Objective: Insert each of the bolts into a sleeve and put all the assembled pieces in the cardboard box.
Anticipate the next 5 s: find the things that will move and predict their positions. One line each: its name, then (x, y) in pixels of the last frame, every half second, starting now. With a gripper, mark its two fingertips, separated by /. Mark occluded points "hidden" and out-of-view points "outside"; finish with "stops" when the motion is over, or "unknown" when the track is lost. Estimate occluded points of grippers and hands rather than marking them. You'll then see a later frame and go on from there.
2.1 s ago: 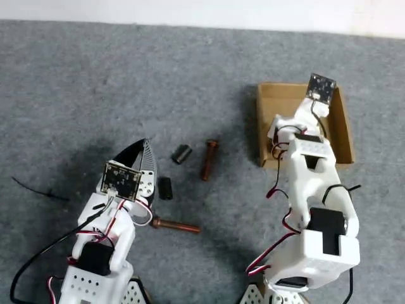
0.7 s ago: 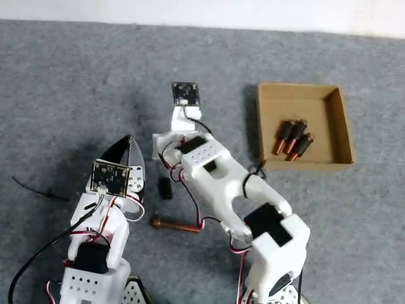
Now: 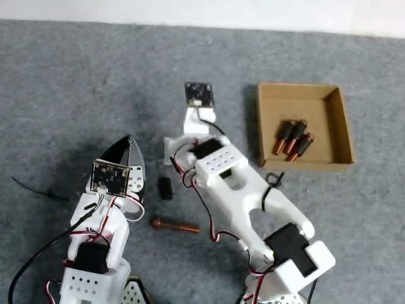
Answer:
black sleeve: hidden hidden hidden hidden hidden (187, 155) (191, 155) hidden hidden (251, 161) (259, 167)
right gripper: (181, 151)/(202, 152) (179, 154)/(201, 158) (178, 153)/(199, 157) (179, 152)/(200, 156) (182, 153)/(201, 157) (182, 156)/(199, 158) (186, 157)/(198, 157) (202, 150)/(214, 149) (221, 141)/(234, 139) (244, 159)/(258, 158) (253, 163)/(266, 160)

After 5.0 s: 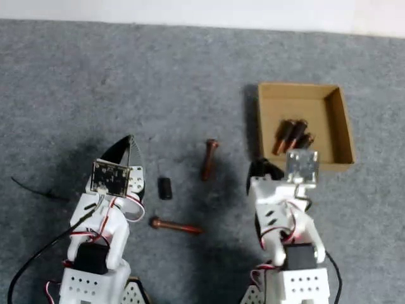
black sleeve: (259, 167) (260, 167) (259, 168) (260, 167) (260, 167) (260, 167) (260, 167) (260, 167) (260, 167) (260, 163) (241, 161)
left gripper: (129, 136)/(133, 136) (129, 136)/(133, 136) (134, 136)/(138, 136) (139, 132)/(144, 134) (165, 140)/(176, 144) (191, 147)/(207, 154) (198, 151)/(215, 158) (201, 153)/(214, 159) (199, 152)/(208, 156) (184, 142)/(193, 147) (176, 136)/(186, 139)
right gripper: (253, 163)/(266, 160) (253, 163)/(267, 161) (252, 164)/(266, 162) (253, 163)/(267, 161) (253, 163)/(267, 161) (253, 163)/(267, 161) (253, 163)/(267, 161) (253, 163)/(267, 161) (253, 163)/(267, 161) (253, 160)/(267, 157) (233, 158)/(247, 154)

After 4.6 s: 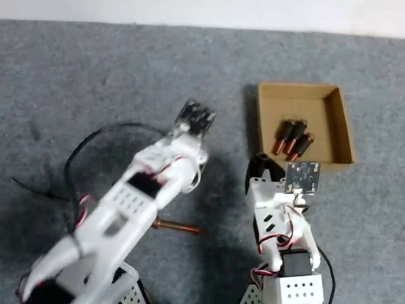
black sleeve: (260, 162) (236, 161) (216, 159) (215, 157) (210, 160) (206, 162) (204, 164) (203, 163) (204, 163) (205, 163) (211, 160)
copper bolt: hidden hidden (178, 133) (191, 136) (189, 136) (190, 137) (191, 139) (192, 140) (194, 143) (197, 146) (206, 149)
left gripper: (181, 140)/(189, 144) (174, 135)/(185, 137) (172, 131)/(185, 132) (182, 134)/(196, 134) (180, 133)/(195, 134) (181, 134)/(196, 134) (183, 135)/(197, 135) (183, 135)/(197, 135) (185, 138)/(199, 138) (188, 142)/(202, 143) (186, 140)/(210, 147)
right gripper: (253, 159)/(267, 156) (229, 158)/(242, 154) (209, 156)/(223, 150) (207, 153)/(222, 147) (200, 157)/(215, 150) (196, 160)/(210, 152) (194, 162)/(208, 154) (194, 161)/(208, 153) (195, 161)/(209, 153) (196, 161)/(210, 153) (202, 157)/(217, 149)

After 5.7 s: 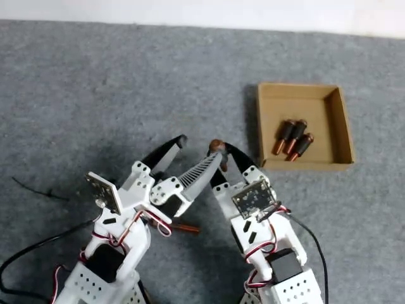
black sleeve: (220, 156) (230, 148) (233, 143) (235, 141) (239, 140) (257, 137) (275, 105) (281, 113) hidden (278, 120) (278, 120)
copper bolt: (220, 155) (230, 147) (232, 142) (235, 140) (238, 139) (257, 136) (275, 108) (280, 115) hidden (277, 125) (277, 125)
left gripper: (184, 137)/(221, 153) (175, 133)/(212, 144) (173, 132)/(210, 143) (169, 130)/(192, 136) (163, 127)/(168, 128) (163, 127)/(168, 128) (163, 127)/(168, 128) (163, 127)/(168, 128) (154, 124)/(159, 125) (110, 115)/(115, 115) (93, 114)/(98, 115)
right gripper: (211, 151)/(226, 144) (221, 143)/(237, 138) (223, 138)/(240, 133) (226, 137)/(242, 131) (229, 136)/(246, 130) (248, 132)/(265, 128) (267, 103)/(283, 103) (275, 112)/(289, 115) (271, 118)/(288, 122) (247, 122)/(266, 122) (172, 172)/(190, 164)

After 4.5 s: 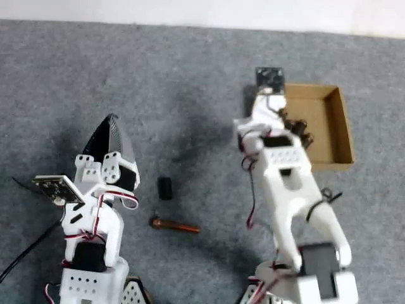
black sleeve: (165, 188) hidden hidden hidden hidden (230, 153) (252, 165) (258, 162) (262, 161) stops
left gripper: (110, 115)/(115, 115) (93, 114)/(98, 115) (88, 114)/(93, 115) (87, 114)/(92, 115) (87, 114)/(92, 115) (92, 114)/(97, 115) (153, 131)/(156, 132) (163, 182)/(165, 191) (166, 204)/(165, 222) (165, 208)/(162, 228) (167, 213)/(163, 232)
right gripper: (247, 122)/(266, 122) (172, 172)/(190, 164) (157, 190)/(175, 182) (159, 191)/(173, 185) (169, 182)/(181, 177) (223, 153)/(237, 149) (244, 167)/(259, 165) (251, 163)/(266, 161) (255, 162)/(269, 159) stops

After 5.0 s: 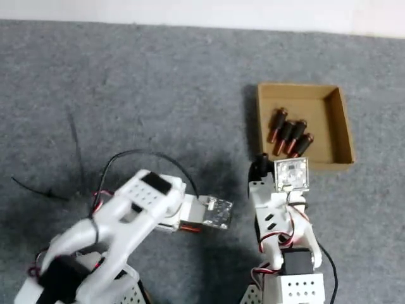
black sleeve: (262, 164) (262, 163) (262, 163) (262, 163) (262, 163) (262, 163) (263, 155) stops
copper bolt: (175, 225) (175, 225) (177, 224) (178, 218) (177, 191) (163, 170) (167, 148) (167, 148) (167, 146) (168, 140) (164, 144)
left gripper: (167, 213)/(163, 232) (167, 217)/(163, 232) (166, 218)/(164, 227) (167, 212)/(165, 221) (166, 184)/(164, 194) (153, 163)/(151, 173) (149, 135)/(163, 156) (139, 125)/(191, 124) (138, 137)/(172, 128) (145, 138)/(164, 128) (151, 138)/(162, 132)
right gripper: (254, 165)/(269, 162) (254, 164)/(269, 161) (254, 164)/(269, 161) (254, 164)/(269, 161) (254, 164)/(269, 161) (254, 164)/(269, 161) (255, 155)/(270, 152) stops

